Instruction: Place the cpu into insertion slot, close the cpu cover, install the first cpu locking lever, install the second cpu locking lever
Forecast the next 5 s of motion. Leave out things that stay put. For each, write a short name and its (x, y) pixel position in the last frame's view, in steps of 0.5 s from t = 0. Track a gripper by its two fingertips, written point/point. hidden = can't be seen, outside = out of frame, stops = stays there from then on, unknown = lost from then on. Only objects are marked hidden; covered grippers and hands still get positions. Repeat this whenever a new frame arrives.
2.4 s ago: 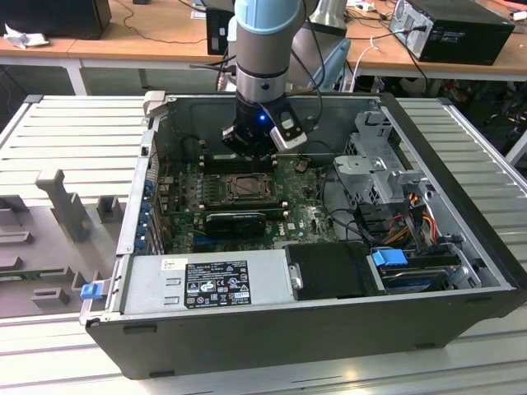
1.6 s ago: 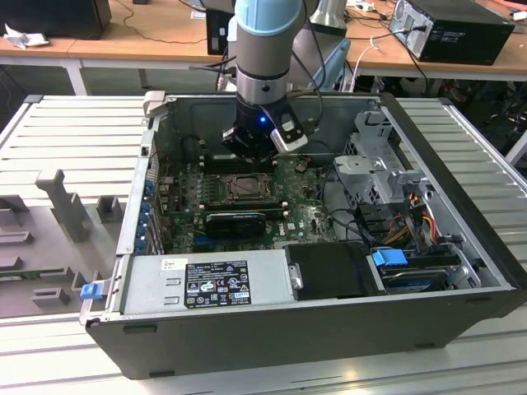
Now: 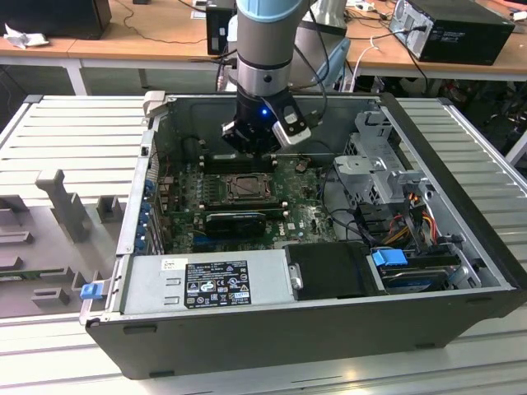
gripper: (256, 165)/(256, 165) (257, 159)/(257, 159) (258, 165)/(257, 165) (258, 178)/(258, 178) (256, 189)/(255, 189) (243, 194)/(243, 194) (236, 197)/(235, 197) (233, 201)/(232, 201) (229, 202)/(229, 202) stops

